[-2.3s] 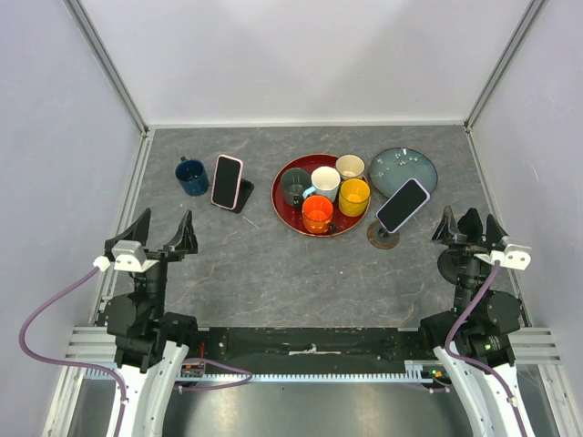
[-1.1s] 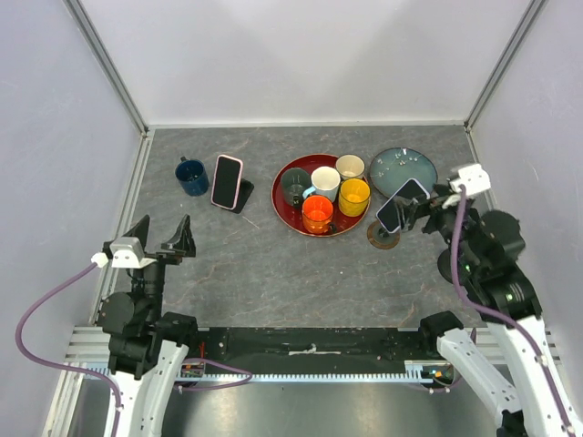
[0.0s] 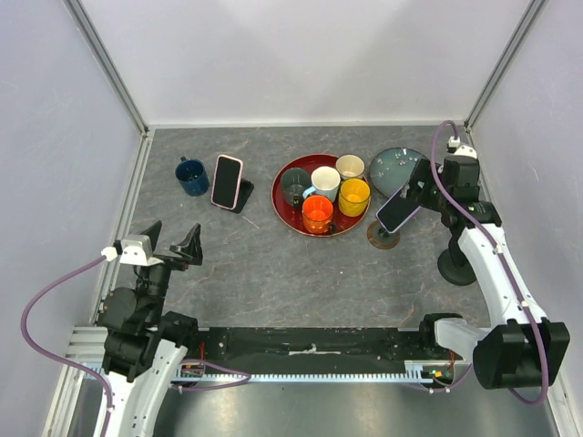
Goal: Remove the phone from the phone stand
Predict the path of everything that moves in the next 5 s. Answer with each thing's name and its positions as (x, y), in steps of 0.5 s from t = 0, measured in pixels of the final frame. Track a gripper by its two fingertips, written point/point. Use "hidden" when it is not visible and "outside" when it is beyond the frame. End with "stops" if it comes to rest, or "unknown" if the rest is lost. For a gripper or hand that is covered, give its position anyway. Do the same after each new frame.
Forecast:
phone in lavender case: (403, 206) (401, 206) (400, 205) (401, 203) (385, 202) (357, 211) (336, 226) (325, 235) stops
robot's left gripper: (161, 220)/(197, 223) (164, 220)/(200, 224) (167, 219)/(202, 224) (170, 219)/(205, 225) (185, 211)/(219, 220) (230, 206)/(258, 217) (279, 215)/(306, 233) (304, 224)/(331, 245) (301, 230)/(327, 251) (300, 235)/(326, 256) (298, 236)/(325, 255)
robot's right gripper: (407, 187)/(436, 197) (401, 199)/(424, 206) (409, 199)/(420, 203) (411, 198)/(414, 198) (403, 190)/(406, 191) (366, 204)/(368, 204) (342, 219)/(344, 219) (333, 224)/(334, 224) (331, 224)/(332, 224) stops

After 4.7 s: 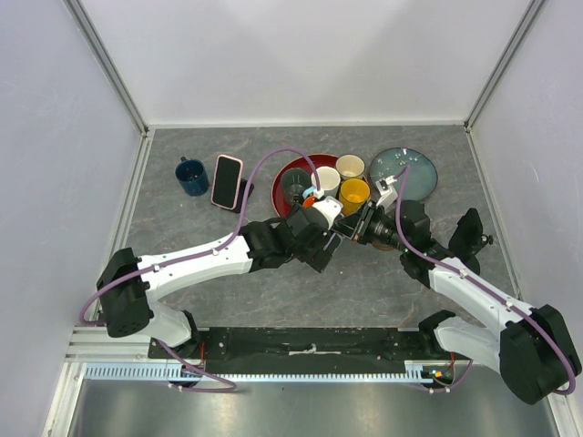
phone in lavender case: (322, 239) (322, 239) (320, 239) (286, 241) (252, 246) (256, 241) (260, 235) (258, 241) (258, 247) (263, 245) (265, 245)
robot's left gripper: (300, 236)/(326, 256) (297, 236)/(324, 255) (299, 238)/(322, 254) (287, 243)/(311, 258) (236, 254)/(262, 259) (238, 254)/(263, 258) (245, 243)/(270, 247) (243, 249)/(267, 253) (243, 256)/(268, 260) (250, 252)/(275, 257) (249, 250)/(277, 255)
robot's right gripper: (329, 225)/(331, 225) (328, 226)/(329, 226) (327, 226)/(328, 226) (324, 223)/(340, 222) (334, 222)/(355, 220) (339, 221)/(360, 218) (340, 220)/(361, 216) (342, 223)/(365, 216) (348, 223)/(371, 216) (355, 227)/(380, 221) (369, 221)/(398, 217)

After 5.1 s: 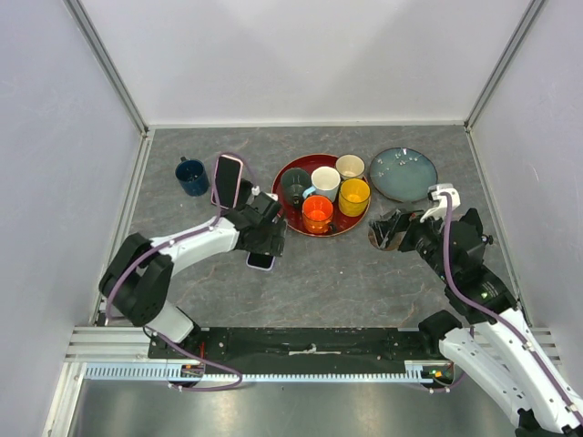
robot's left gripper: (249, 247)/(277, 252) (233, 211)/(264, 212) (201, 171)/(233, 169) (212, 162)/(240, 167) (215, 166)/(243, 172) (217, 169)/(243, 175) (218, 169)/(243, 175) (219, 172)/(244, 177) (218, 175)/(244, 180) (217, 176)/(242, 181) (214, 171)/(239, 176)
robot's right gripper: (372, 220)/(401, 216) (395, 215)/(429, 211) (414, 219)/(450, 215) (411, 221)/(447, 216) stops

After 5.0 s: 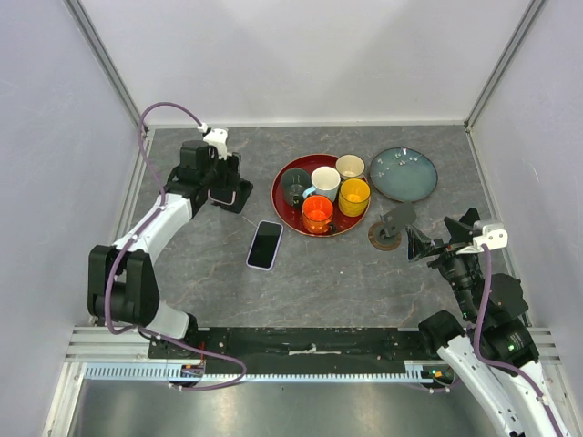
phone in pink case: (225, 178) (220, 183) (222, 222) (228, 251) stops
robot's left gripper: (214, 171)/(239, 176) (207, 176)/(234, 179) (211, 215)/(238, 216) (218, 244)/(244, 248) (216, 249)/(241, 255) (215, 252)/(240, 258) (217, 249)/(242, 256) (216, 249)/(243, 257) (215, 236)/(245, 243) (207, 213)/(239, 219) (202, 214)/(233, 222)
robot's right gripper: (408, 223)/(444, 216) (408, 223)/(443, 216) (408, 224)/(444, 217) (408, 224)/(443, 217) (409, 225)/(444, 217) (409, 225)/(445, 217) (408, 225)/(444, 217) (408, 225)/(443, 217) (403, 223)/(439, 215) (415, 198)/(456, 195) (429, 209)/(470, 212)

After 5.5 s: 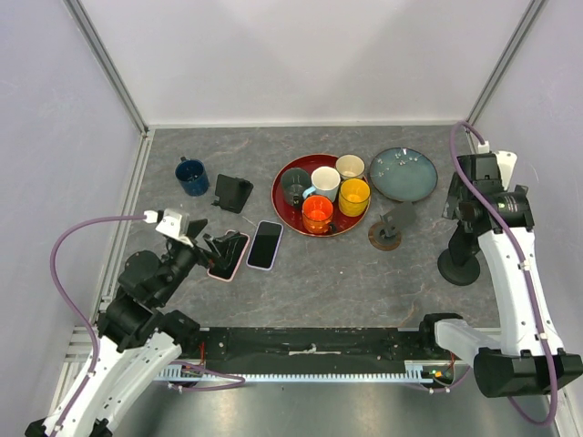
black round-base phone stand: (463, 255) (462, 256) (460, 258) (453, 260) (433, 260) (396, 258) (337, 249) (331, 251) (326, 252) stops
black phone: (467, 232) (465, 234) (463, 235) (455, 237) (434, 239) (392, 239) (327, 233) (321, 236) (315, 239) (315, 239) hidden
robot's left gripper: (208, 219)/(238, 231) (210, 221)/(240, 234) (212, 222)/(241, 234) (215, 222)/(245, 234) (216, 222)/(245, 234) (212, 221)/(243, 232) (212, 222)/(243, 231) (221, 225)/(250, 235) (242, 229)/(270, 239) (283, 239)/(311, 252) (300, 231)/(333, 242)
robot's right gripper: (463, 214)/(503, 224) (450, 227)/(482, 237) (458, 228)/(475, 234) (462, 229)/(466, 230) (441, 233)/(445, 234) (400, 235)/(404, 235) (329, 233)/(333, 231) (311, 230)/(322, 226) (312, 213)/(343, 201) (347, 233)/(374, 225) (342, 245)/(364, 234)

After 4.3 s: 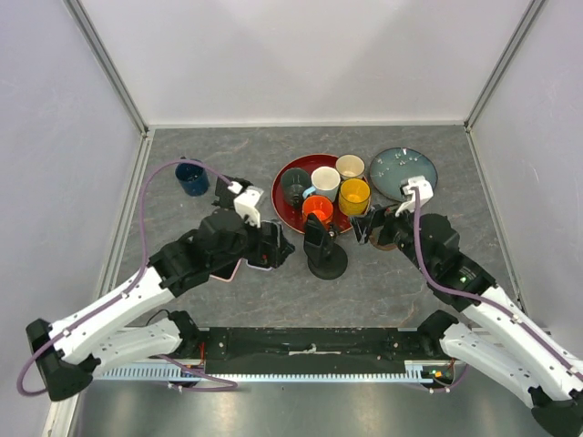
black round-base phone stand: (326, 252) (326, 252) (326, 252) (325, 252) (324, 254) (325, 262) (324, 267) (322, 271) (320, 273) stops
robot's left gripper: (266, 236)/(293, 247) (293, 235)/(326, 248) (307, 228)/(340, 239) (307, 228)/(339, 238) (307, 227)/(339, 238) (300, 224)/(333, 233) (298, 218)/(329, 226) (292, 224)/(313, 228) (293, 232)/(308, 234) (300, 231)/(304, 232) (301, 232)/(305, 233)
robot's right gripper: (350, 216)/(380, 208) (343, 241)/(367, 231) (334, 252)/(352, 241) (324, 251)/(336, 240) (320, 250)/(326, 243) (328, 247)/(328, 247) (324, 252)/(324, 252) (319, 258)/(319, 258) (317, 259)/(317, 259) (308, 266)/(323, 255) (308, 267)/(332, 245)

